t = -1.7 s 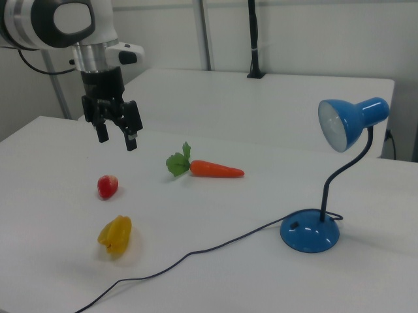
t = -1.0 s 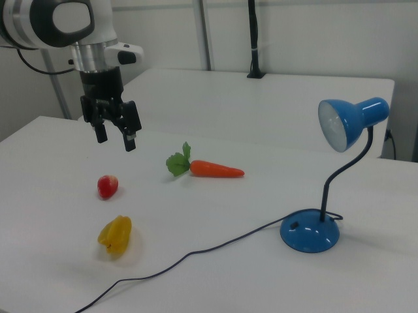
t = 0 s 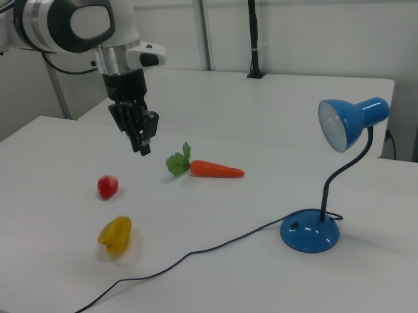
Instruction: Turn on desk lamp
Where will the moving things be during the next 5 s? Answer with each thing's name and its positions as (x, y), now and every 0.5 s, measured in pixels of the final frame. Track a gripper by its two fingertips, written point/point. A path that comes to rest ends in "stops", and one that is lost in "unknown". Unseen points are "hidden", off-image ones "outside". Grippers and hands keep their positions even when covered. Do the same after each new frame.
gripper: (153, 154)/(144, 151) (162, 156)/(161, 155) (190, 165)/(190, 165) (210, 176)/(209, 176) (238, 177)/(238, 177) (263, 188)/(263, 188) (286, 194)/(285, 194) (296, 199)/(296, 198) (303, 214)/(303, 214) (309, 213)/(309, 212) (307, 218)/(307, 217)

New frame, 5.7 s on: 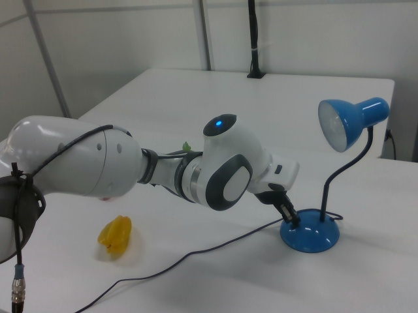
gripper: (306, 221)/(305, 220) (308, 219)/(307, 219) (308, 221)/(307, 221) (308, 221)/(308, 221) (308, 222)/(308, 222) (310, 221)/(310, 221) (310, 219)/(310, 219) (289, 200)/(288, 200) (227, 183)/(227, 182) (174, 167)/(174, 166) (164, 169)/(151, 163)

